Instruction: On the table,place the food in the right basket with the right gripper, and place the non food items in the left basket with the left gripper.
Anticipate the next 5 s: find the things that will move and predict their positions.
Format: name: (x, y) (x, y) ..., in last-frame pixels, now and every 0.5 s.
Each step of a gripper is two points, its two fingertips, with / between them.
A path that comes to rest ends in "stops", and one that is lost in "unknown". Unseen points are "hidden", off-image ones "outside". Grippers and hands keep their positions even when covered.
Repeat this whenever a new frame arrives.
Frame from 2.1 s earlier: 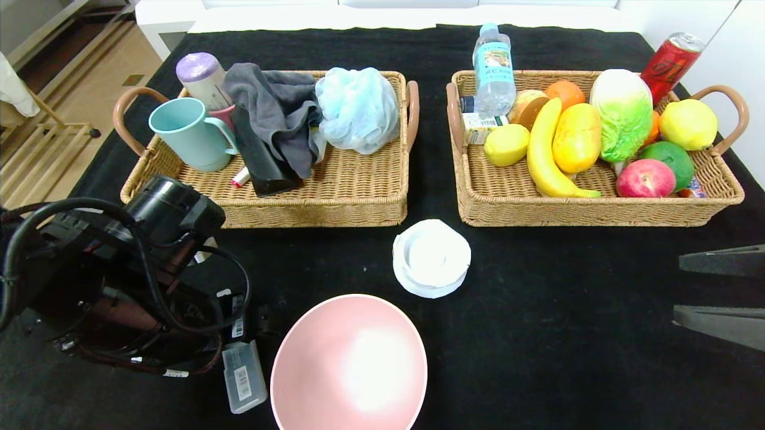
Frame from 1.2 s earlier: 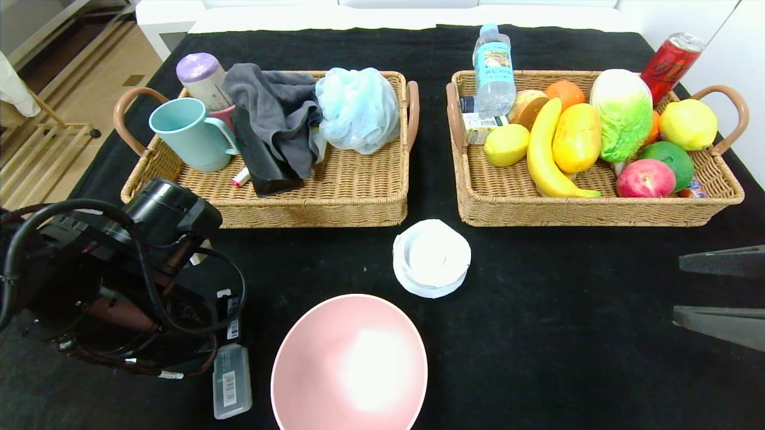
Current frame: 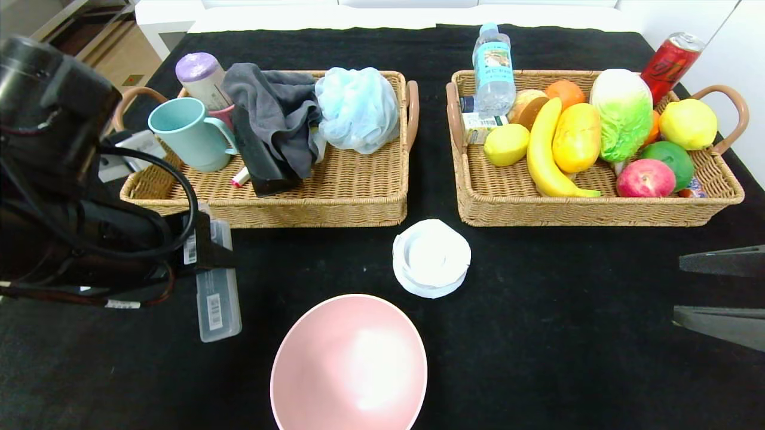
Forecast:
clear plastic case with barcode: (215, 277) (232, 180) (256, 121) (272, 109) (302, 132) (322, 150) stops
left gripper: (235, 257)/(209, 265) (250, 166)/(226, 176) (275, 109)/(251, 121) (291, 98)/(267, 109) (302, 98)/(266, 115) (306, 106)/(260, 127) (296, 136)/(250, 153) (289, 199)/(242, 210) (301, 266)/(246, 269) (310, 322)/(254, 320) (334, 351)/(273, 345)

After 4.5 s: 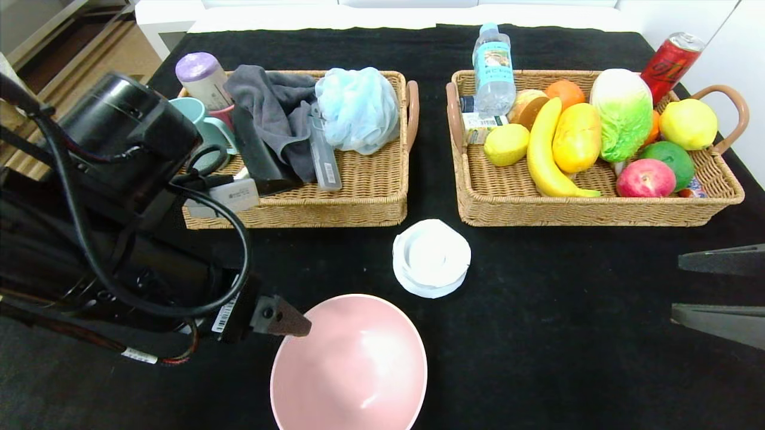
pink bowl: (349, 368) (349, 368) (349, 368) (350, 369) (352, 370) (353, 372) (351, 364) (333, 317) (284, 203) (245, 120) (228, 108)
left gripper: (311, 326)/(255, 324) (336, 353)/(274, 347) (348, 372)/(283, 363) (341, 376)/(288, 369) (326, 373)/(293, 370) (316, 372)/(296, 371) (313, 360)/(293, 359) (297, 315)/(277, 315) (255, 218)/(235, 221) (220, 144)/(202, 150) (202, 131)/(185, 138)

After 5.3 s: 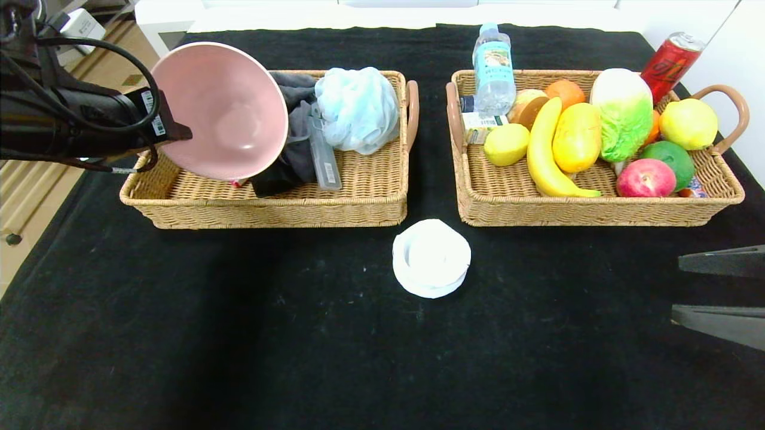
pink bowl: (219, 112) (217, 124) (215, 136) (212, 147) (204, 147) stops
left gripper: (192, 134)/(176, 141) (197, 133)/(175, 144) (202, 132)/(174, 147) (207, 131)/(171, 151) (208, 149)/(161, 170) (205, 174)/(156, 193) (240, 203)/(190, 218) (284, 232)/(232, 243) (331, 257)/(277, 262) (380, 258)/(324, 263) (412, 253)/(356, 260)

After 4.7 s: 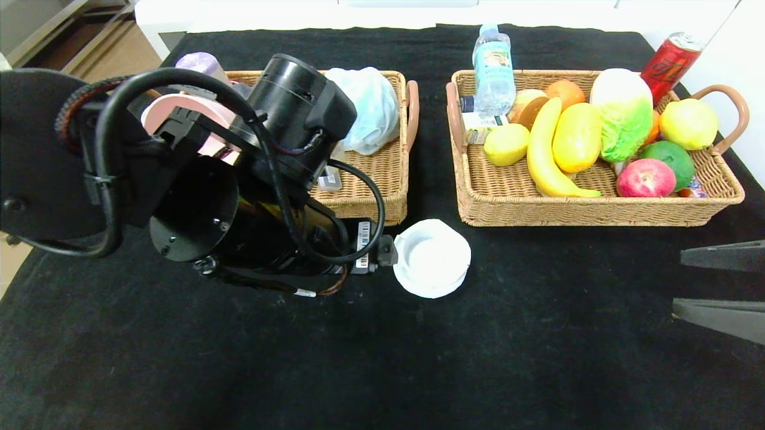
round white holder: (432, 258) (432, 258) (432, 258) (430, 260) (427, 263) (425, 266) (417, 276) (401, 284) (402, 284) (407, 287) (397, 260)
left gripper: (404, 253)/(347, 259) (420, 252)/(363, 261) (435, 251)/(380, 263) (433, 259)/(381, 269) (432, 267)/(382, 275) (430, 275)/(382, 281) (414, 279)/(382, 283) (398, 277)/(381, 280) (397, 276)/(380, 279) (400, 275)/(381, 279) (380, 247)/(362, 253)

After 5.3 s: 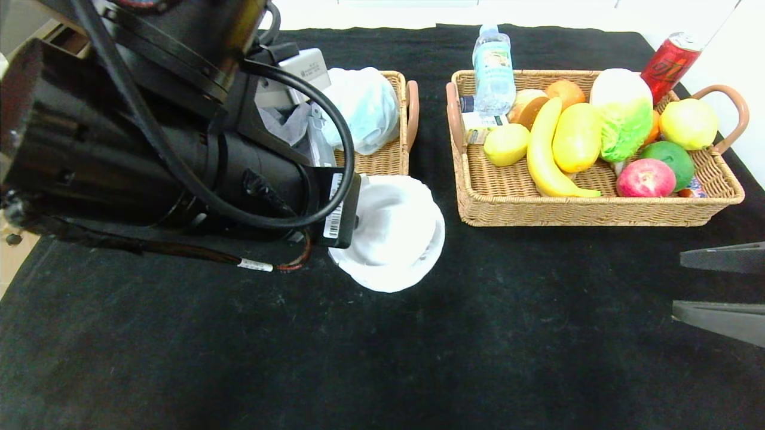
round white holder: (386, 233) (343, 177) (300, 122) (298, 125) (304, 151) (318, 170) stops
left gripper: (360, 220)/(342, 227) (319, 168)/(303, 176) (278, 117)/(263, 125) (280, 110)/(263, 121) (292, 107)/(262, 127) (305, 115)/(257, 136) (290, 143)/(237, 156) (215, 200)/(140, 183) (66, 325)/(30, 284) outside outside
right gripper: (672, 309)/(680, 258) (672, 309)/(680, 258) (672, 308)/(680, 258) (671, 308)/(680, 257) (671, 306)/(680, 256) (667, 304)/(681, 255) (664, 244)/(716, 217) (702, 239)/(750, 218) outside outside outside

